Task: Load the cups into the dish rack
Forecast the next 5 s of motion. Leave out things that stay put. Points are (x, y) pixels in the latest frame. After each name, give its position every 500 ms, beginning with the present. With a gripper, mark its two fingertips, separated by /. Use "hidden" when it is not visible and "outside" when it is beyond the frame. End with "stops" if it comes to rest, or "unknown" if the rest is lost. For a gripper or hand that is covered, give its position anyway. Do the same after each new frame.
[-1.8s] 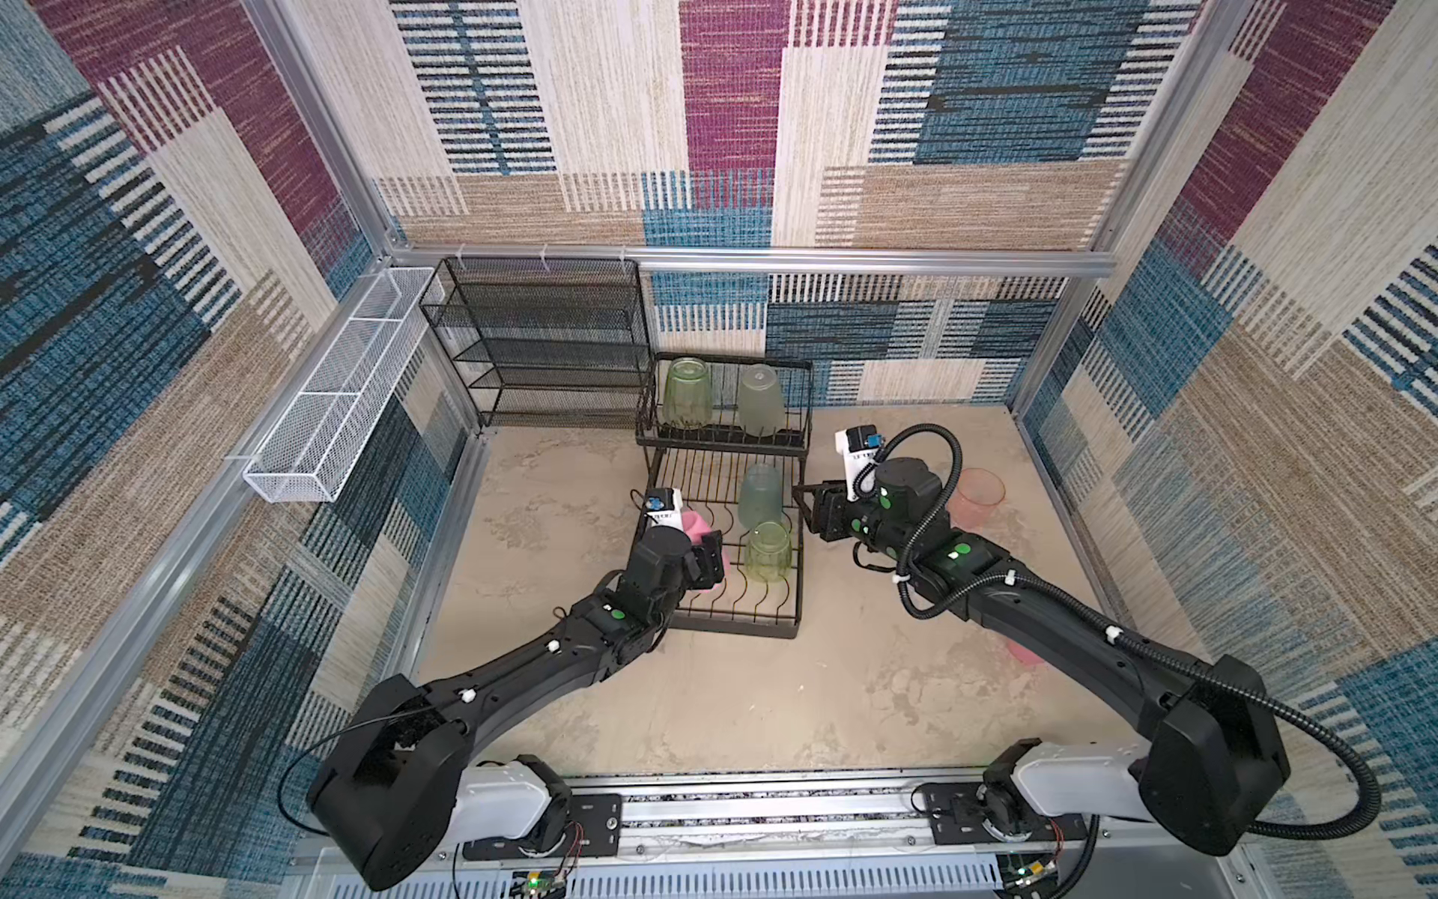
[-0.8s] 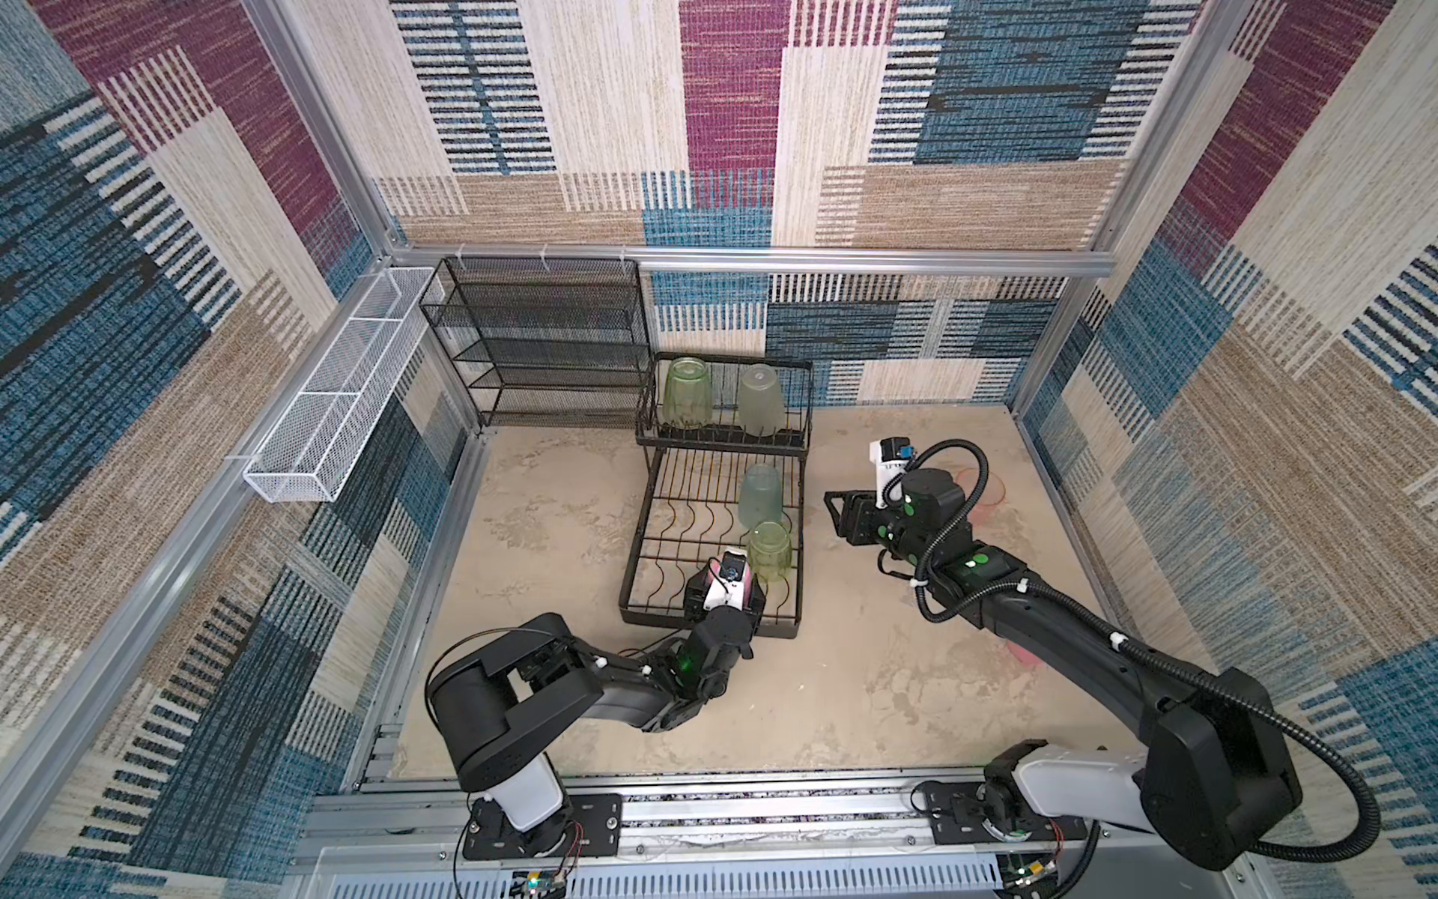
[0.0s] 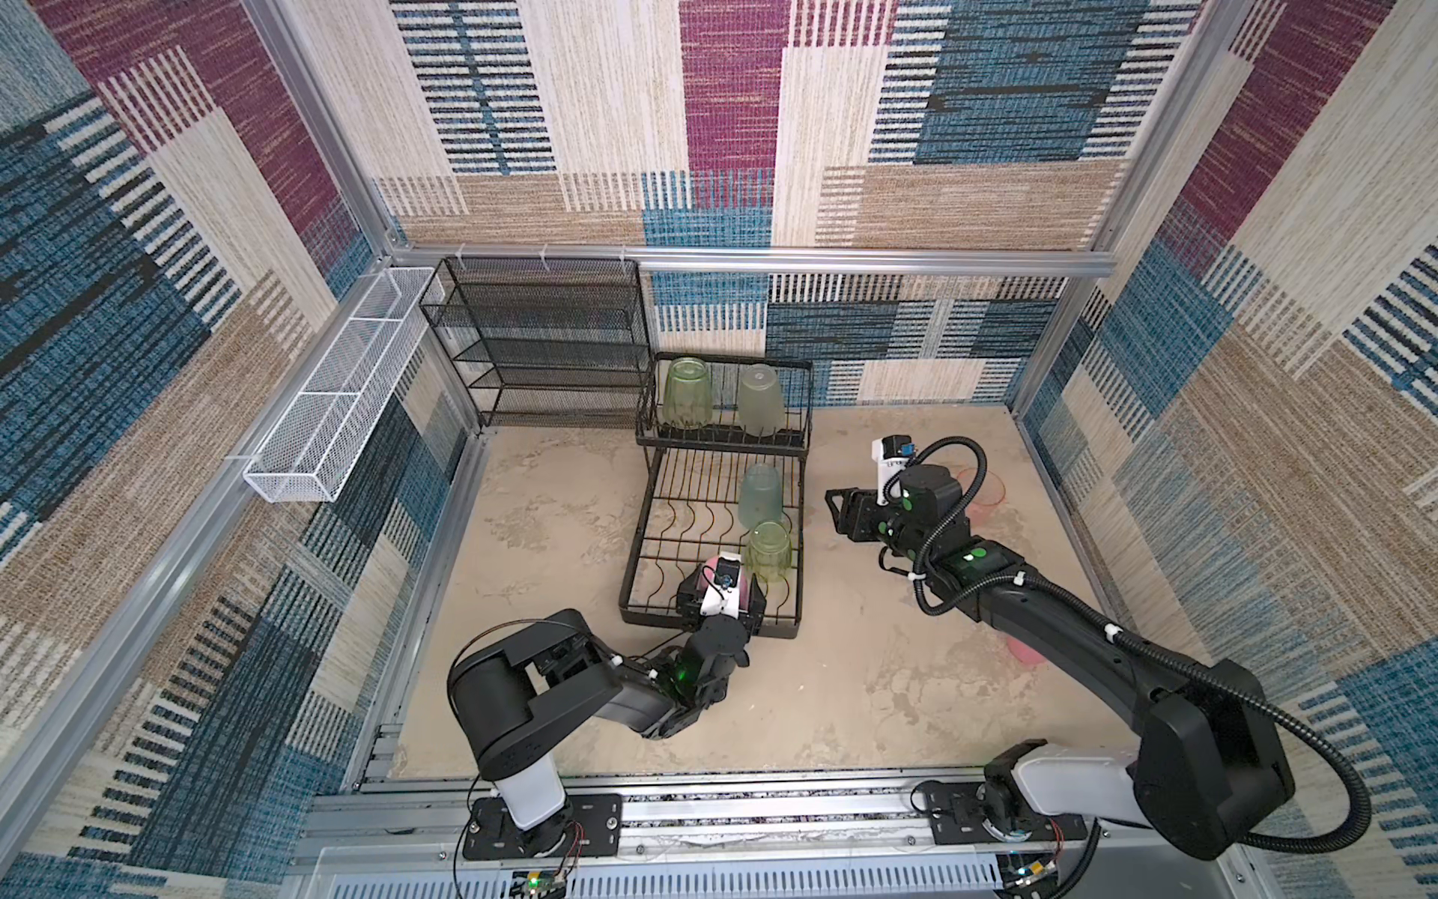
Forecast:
opaque pink cup: (1040, 632) (1040, 632) (1040, 632) (1040, 632) (1040, 632) (1040, 632) (1040, 632) (1035, 632) (1034, 599) (1008, 553) (943, 513)
robot's left gripper: (701, 567)/(752, 577) (693, 565)/(748, 575) (678, 549)/(739, 557) (677, 548)/(738, 561) (694, 558)/(751, 576) (700, 561)/(756, 581) (700, 560)/(755, 579) (698, 559)/(754, 578) (695, 560)/(751, 577) (689, 555)/(745, 567) (659, 543)/(718, 545)
robot's right gripper: (828, 494)/(862, 495) (832, 492)/(866, 493) (863, 485)/(898, 490) (940, 506)/(978, 528) (995, 537)/(1030, 568) (1013, 587)/(1039, 615) (1021, 594)/(1036, 612) (1021, 603)/(1027, 610) (1030, 577)/(1032, 579) (1008, 539)/(1010, 541) (927, 461)/(929, 461)

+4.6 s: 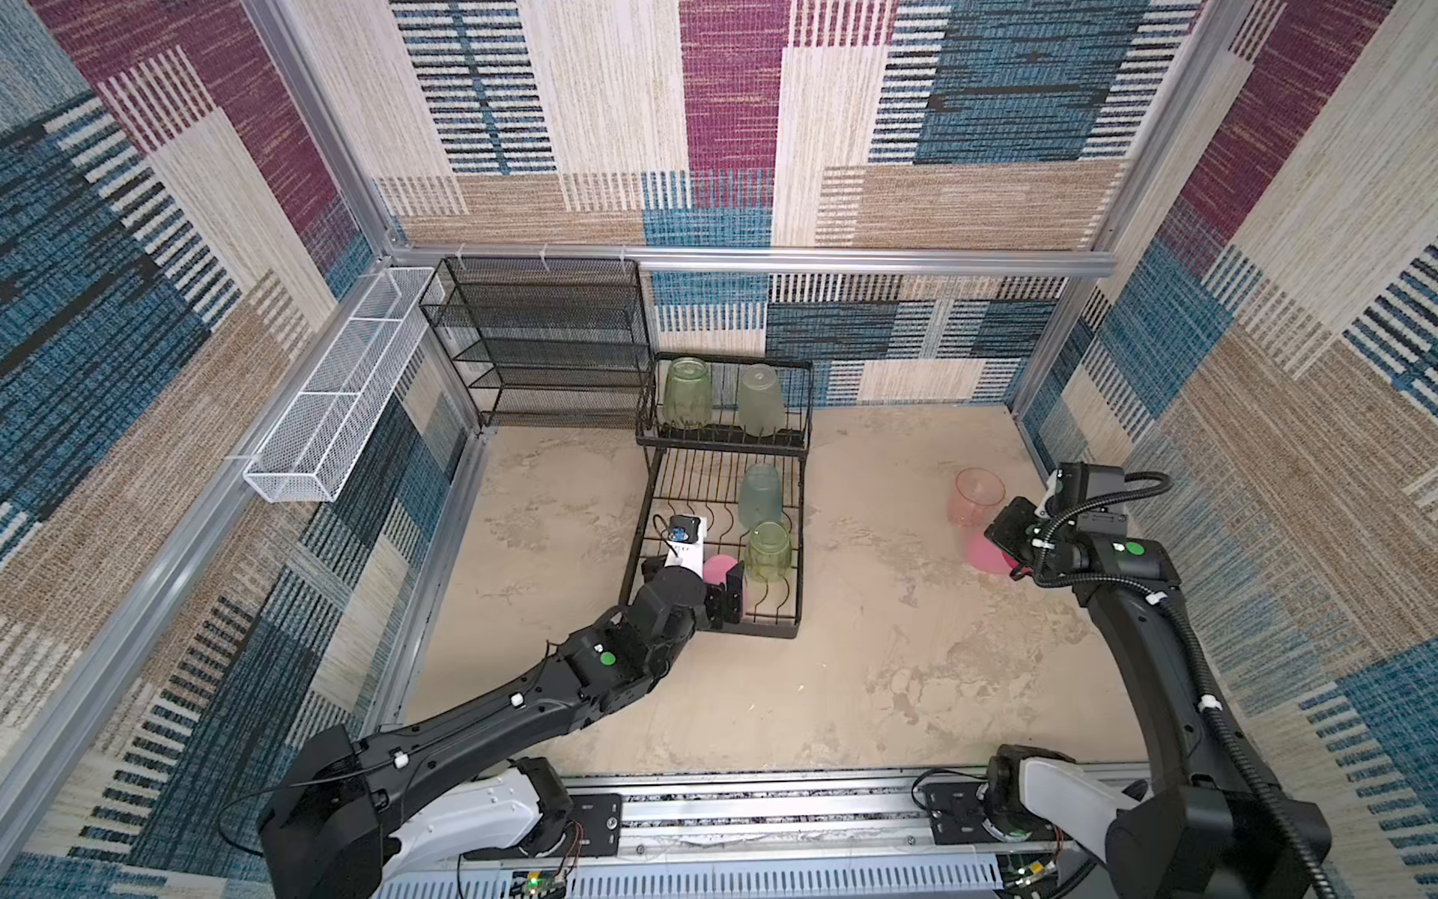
opaque pink cup: (1002, 544) (928, 506) (853, 468) (789, 448) (741, 454) (692, 461) (676, 464) (664, 467) (648, 478) (629, 499) (634, 542)
robot's left gripper: (685, 554)/(741, 564) (651, 538)/(709, 537) (634, 522)/(689, 506) (641, 528)/(672, 488) (644, 505)/(649, 456) (662, 489)/(649, 438) (667, 484)/(650, 435) (663, 476)/(648, 439) (659, 479)/(647, 443) (622, 496)/(628, 464) (613, 531)/(646, 512)
robot's right gripper: (997, 527)/(998, 529) (910, 446)/(912, 447) (845, 438)/(847, 437) (788, 471)/(790, 470) (743, 473)/(744, 471) (701, 475)/(702, 474) (675, 482)/(676, 480) (663, 486)/(664, 484) (659, 491)/(668, 476) (697, 476)/(716, 458) (772, 456)/(796, 445)

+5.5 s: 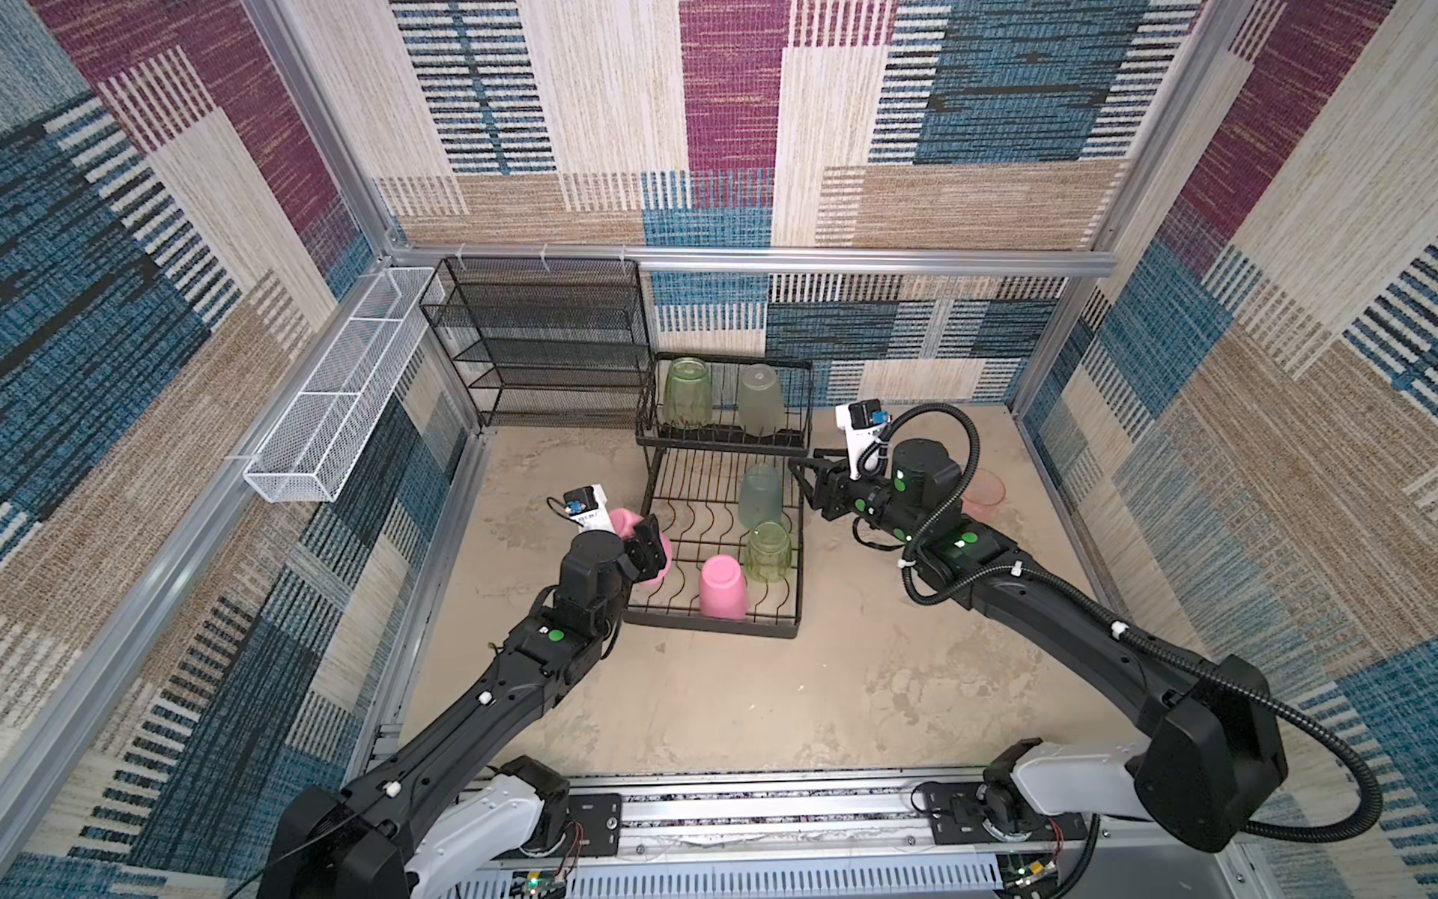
robot's left gripper: (613, 530)/(654, 519) (635, 524)/(679, 521) (642, 525)/(686, 526) (644, 540)/(686, 542) (644, 544)/(686, 545) (642, 550)/(683, 551) (639, 548)/(684, 548) (635, 546)/(683, 546) (633, 538)/(682, 536) (627, 536)/(678, 532) (626, 529)/(679, 521)
robot's right gripper: (791, 461)/(814, 453) (817, 466)/(842, 464) (827, 477)/(852, 476) (830, 481)/(855, 481) (830, 483)/(854, 483) (829, 486)/(853, 486) (828, 486)/(852, 486) (827, 486)/(852, 486) (827, 486)/(853, 486) (830, 478)/(858, 478) (869, 463)/(899, 470)

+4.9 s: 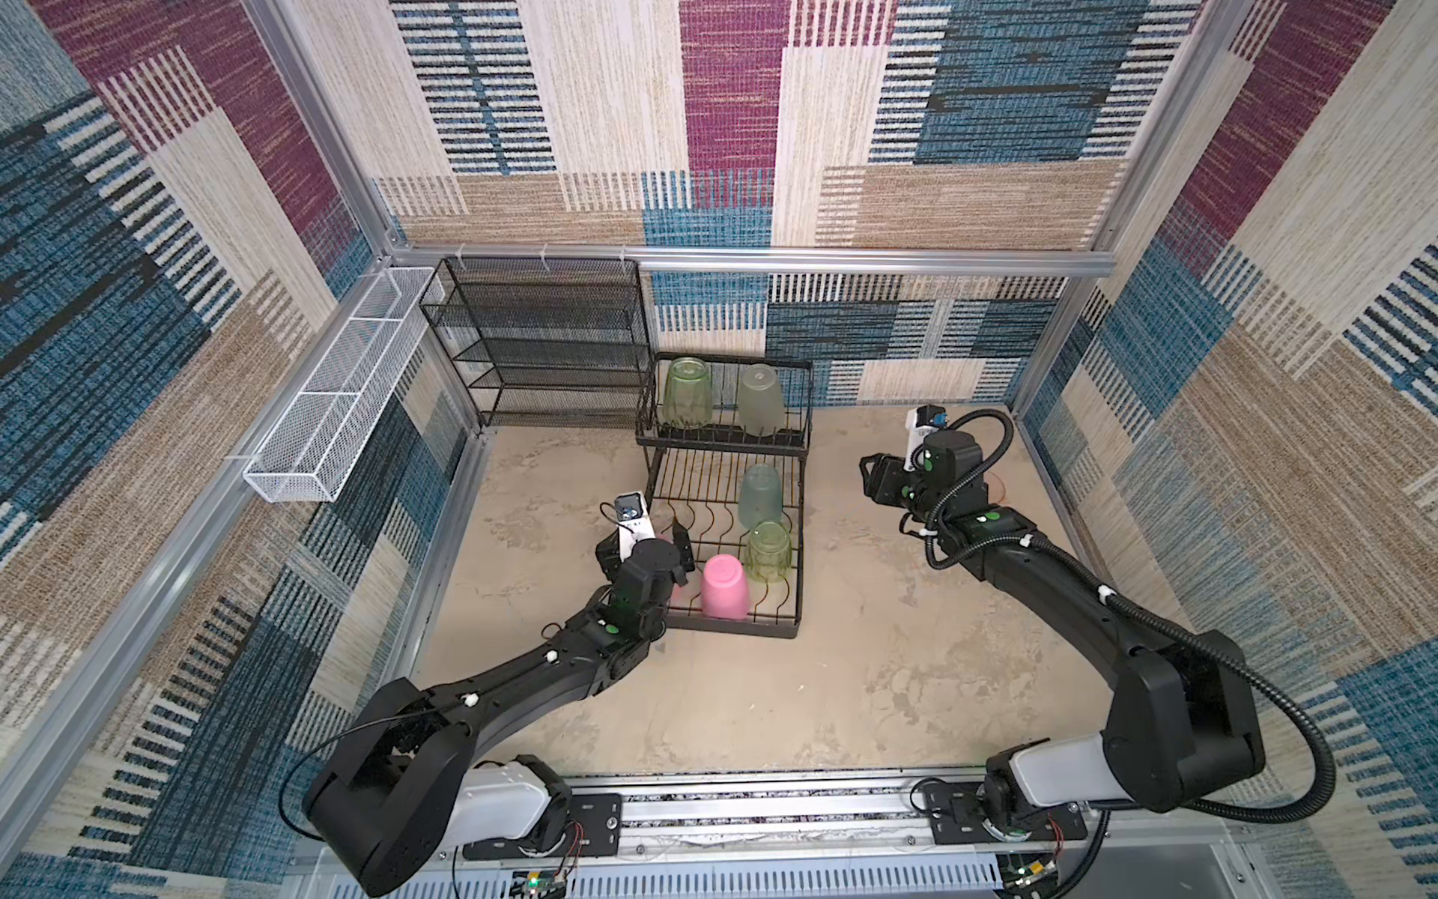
translucent pink cup: (975, 497) (975, 497) (975, 497) (975, 497) (975, 497) (975, 497) (975, 497) (975, 494) (966, 469) (926, 421) (838, 404)
robot's left gripper: (622, 530)/(675, 521) (630, 525)/(683, 517) (650, 512)/(704, 508) (682, 510)/(732, 515) (690, 511)/(739, 519) (689, 507)/(739, 516) (690, 505)/(740, 513) (692, 507)/(742, 513) (693, 506)/(742, 511) (677, 499)/(731, 496) (632, 471)/(676, 445)
robot's right gripper: (862, 462)/(892, 467) (894, 460)/(924, 472) (933, 456)/(963, 469) (946, 463)/(973, 476) (948, 471)/(969, 480) (950, 477)/(963, 483) (952, 487)/(956, 489) (948, 488)/(951, 489) (931, 465)/(935, 466) (904, 418)/(908, 419) (830, 413)/(834, 412)

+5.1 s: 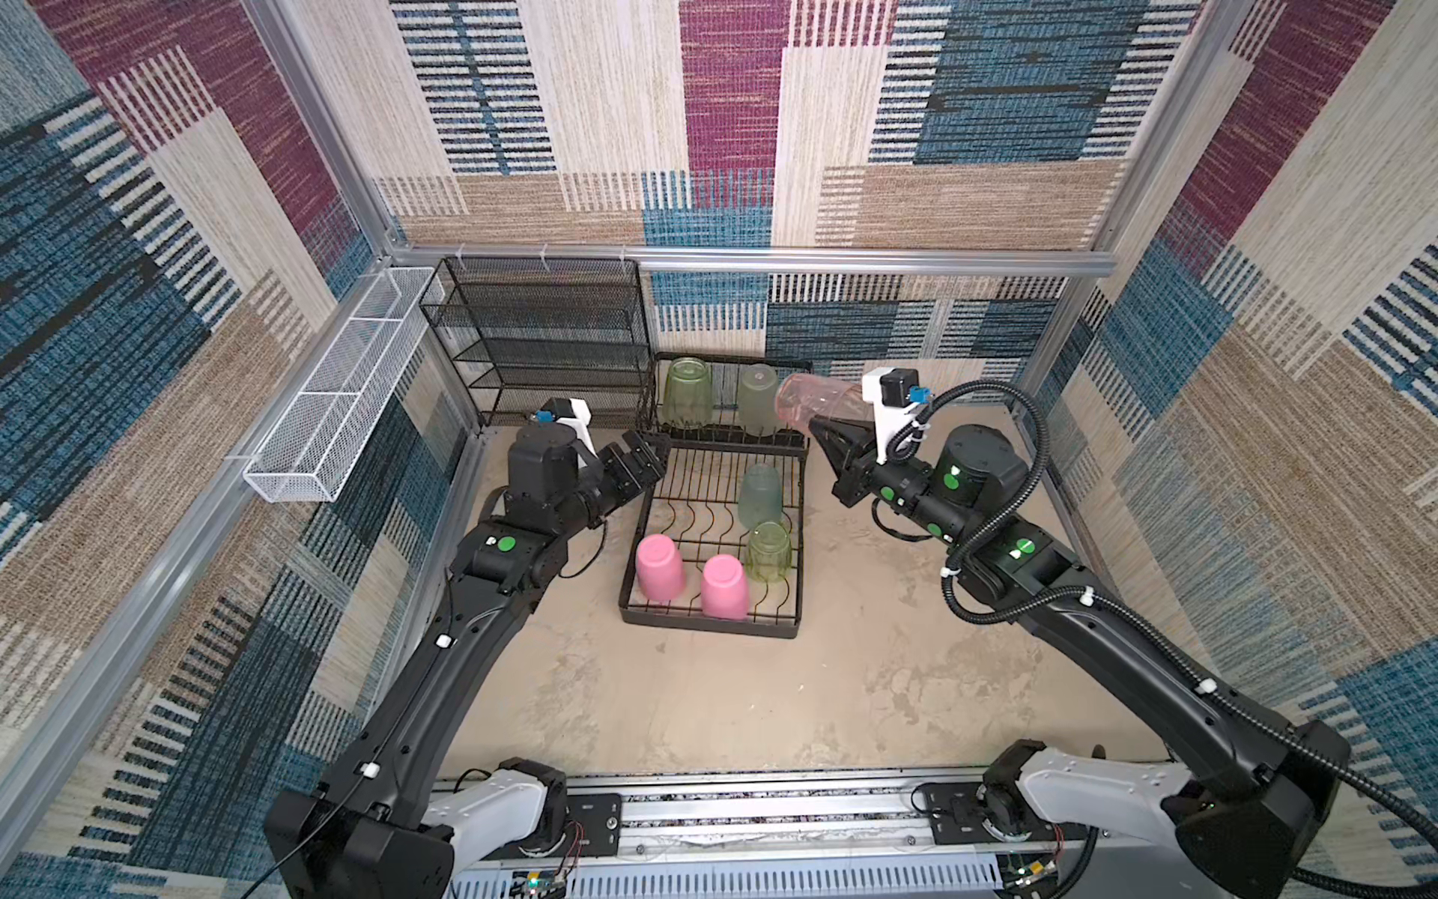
translucent pink cup: (818, 402) (736, 449) (686, 470) (658, 474) (645, 478) (635, 479) (630, 479) (628, 483) (629, 494) (631, 506) (652, 510)
robot's left gripper: (629, 470)/(669, 440) (631, 485)/(635, 438) (632, 495)/(631, 447) (635, 498)/(627, 450) (632, 491)/(621, 449) (628, 489)/(614, 447) (627, 489)/(613, 446) (622, 487)/(610, 448) (616, 492)/(609, 454) (603, 507)/(613, 472) (626, 502)/(654, 479)
robot's right gripper: (809, 424)/(812, 422) (724, 470)/(726, 467) (678, 492)/(680, 490) (655, 494)/(657, 492) (639, 499)/(641, 496) (635, 501)/(637, 498) (628, 499)/(629, 497) (624, 503)/(631, 494) (643, 495)/(658, 477) (728, 469)/(751, 459) (822, 477)/(847, 474)

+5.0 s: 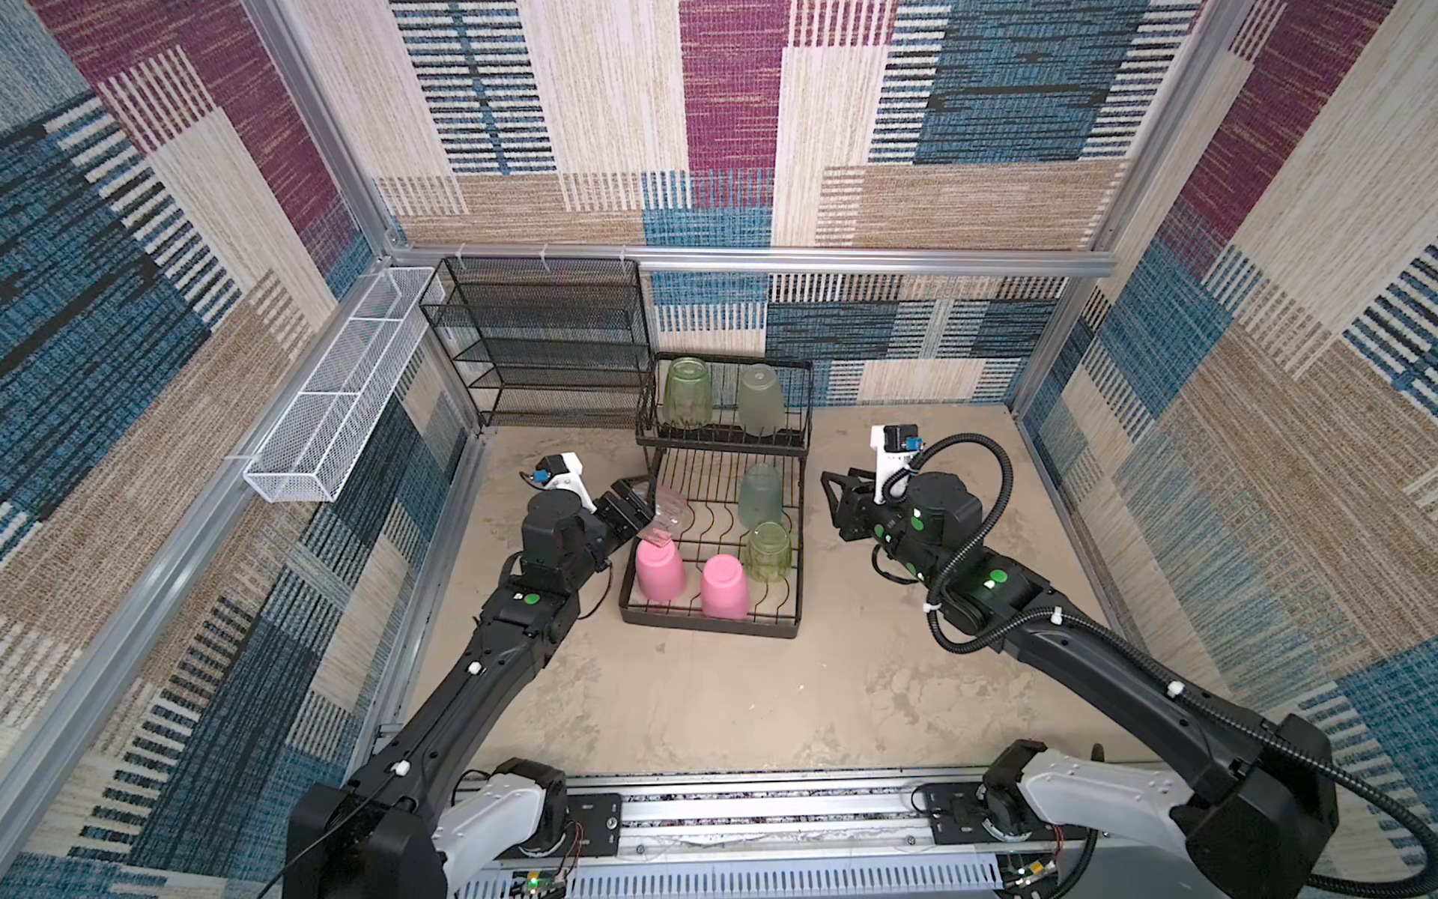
translucent pink cup: (652, 510) (672, 501) (688, 515) (697, 521) (703, 520) (710, 522) (715, 525) stops
robot's left gripper: (626, 502)/(654, 479) (657, 484)/(694, 478) (680, 487)/(722, 489) (682, 495)/(724, 499) (691, 487)/(732, 492) (695, 488)/(736, 497) (700, 484)/(741, 497) (704, 488)/(743, 503) stops
robot's right gripper: (822, 477)/(847, 474) (845, 483)/(870, 482) (848, 487)/(875, 485) (848, 492)/(873, 491) stops

